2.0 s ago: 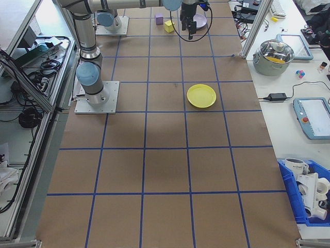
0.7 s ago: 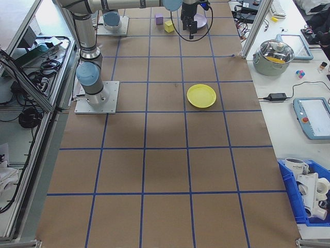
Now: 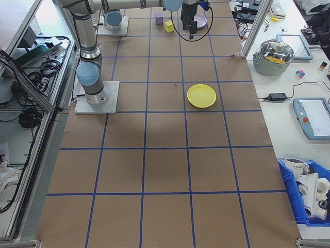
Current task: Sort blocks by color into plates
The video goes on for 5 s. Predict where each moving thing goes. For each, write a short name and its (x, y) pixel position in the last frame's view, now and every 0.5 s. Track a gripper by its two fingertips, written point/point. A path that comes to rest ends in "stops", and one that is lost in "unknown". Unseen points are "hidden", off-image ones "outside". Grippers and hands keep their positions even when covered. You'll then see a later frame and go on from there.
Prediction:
purple block: (159, 19) (159, 19) (159, 19) (159, 19) (159, 19) (160, 18) (164, 10) (176, 11) (187, 13) (197, 15) (199, 18)
left gripper: (164, 10)/(166, 5) (163, 14)/(164, 9) (162, 17)/(162, 12) (161, 19)/(161, 14) (160, 20)/(161, 15) (160, 19)/(161, 15) (165, 10)/(166, 6) (176, 11)/(177, 7) (187, 14)/(189, 10) (197, 16)/(199, 12) (198, 17)/(200, 14)

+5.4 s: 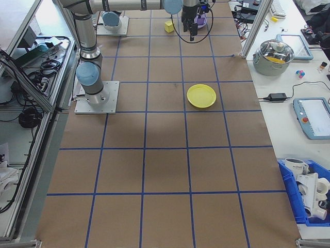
left gripper: (199, 19)/(201, 15) (192, 17)/(196, 15) (184, 16)/(192, 15) (180, 17)/(189, 16) (179, 21)/(188, 20) (177, 24)/(183, 22) (174, 25)/(175, 21) (171, 27)/(167, 21) (170, 28)/(165, 22) (169, 29)/(165, 23) (168, 30)/(166, 25)

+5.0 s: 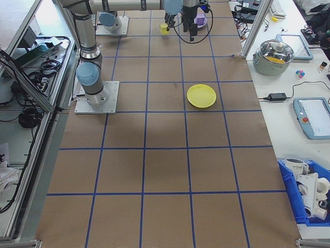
yellow block: (164, 29) (167, 40) (169, 50) (171, 60) (172, 63) (173, 66) stops
left gripper: (168, 30)/(166, 25) (170, 41)/(168, 35) (171, 51)/(170, 46) (173, 61)/(172, 55) (174, 63)/(173, 58) (176, 66)/(174, 60) (177, 67)/(175, 61) (177, 60)/(175, 54) (176, 56)/(175, 51) outside outside
right gripper: (192, 41)/(185, 32) (192, 41)/(185, 32) (192, 41)/(185, 32) (192, 41)/(185, 32) (192, 41)/(185, 32) (192, 41)/(185, 32) (192, 41)/(185, 32) (193, 42)/(186, 33) (191, 45)/(184, 36) (186, 51)/(180, 41) (181, 58)/(176, 49)

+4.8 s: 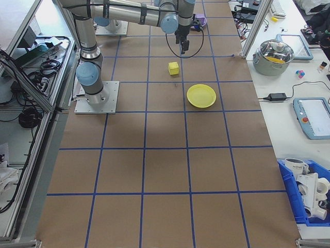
yellow block: (174, 68) (174, 68) (174, 68) (174, 68) (174, 68) (183, 72) (194, 77) (203, 82) (205, 88) (207, 93) (207, 93)
right gripper: (183, 54)/(177, 44) (178, 63)/(175, 55) (176, 69)/(174, 61) (176, 70)/(174, 63) (176, 72)/(173, 65) (185, 76)/(182, 69) (196, 81)/(192, 73) (206, 86)/(201, 77) (208, 87)/(200, 79) (209, 89)/(200, 80) (193, 66)/(187, 55)

